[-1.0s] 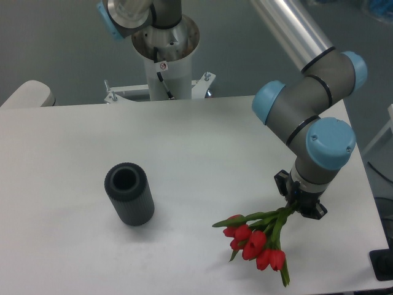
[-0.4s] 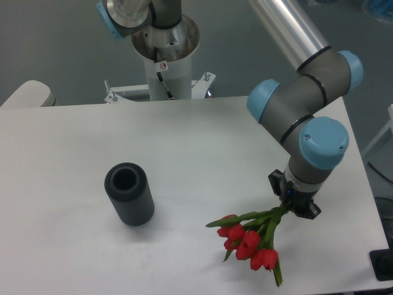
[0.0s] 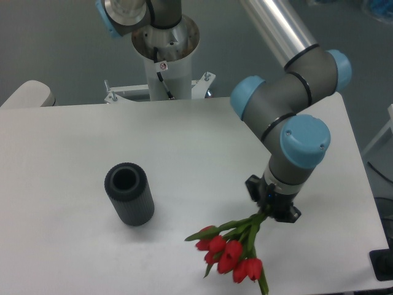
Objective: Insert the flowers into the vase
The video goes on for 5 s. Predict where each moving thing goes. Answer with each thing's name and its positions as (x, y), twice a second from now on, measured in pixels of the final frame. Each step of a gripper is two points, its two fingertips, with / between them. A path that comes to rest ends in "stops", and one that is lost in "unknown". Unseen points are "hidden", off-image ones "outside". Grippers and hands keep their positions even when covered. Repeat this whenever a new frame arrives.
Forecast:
red tulip bouquet: (235, 246) (198, 261) (168, 251) (142, 199) (122, 163) (108, 141) (107, 141) (107, 141) (106, 144) (114, 159) (118, 166)
gripper: (264, 213)/(264, 213) (218, 235)/(218, 235) (181, 233)/(181, 233) (143, 208)/(143, 208) (120, 180)/(120, 180) (109, 170)/(109, 170) (106, 170)/(106, 170) (108, 171)/(106, 168) (111, 175)/(107, 169) (118, 184)/(110, 171) (128, 187)/(117, 170)

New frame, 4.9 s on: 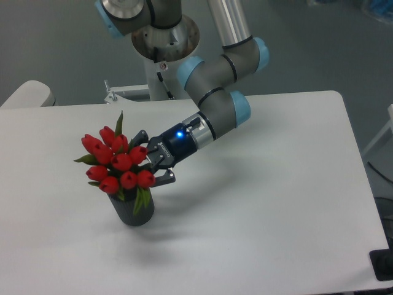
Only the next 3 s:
red tulip bouquet: (119, 166) (112, 169) (106, 169) stops
gripper: (126, 187)/(116, 170) (146, 191)/(125, 161) (172, 191)/(147, 162) (232, 194)/(201, 169) (276, 212)/(244, 190) (305, 212)/(272, 192) (302, 219)/(272, 196)

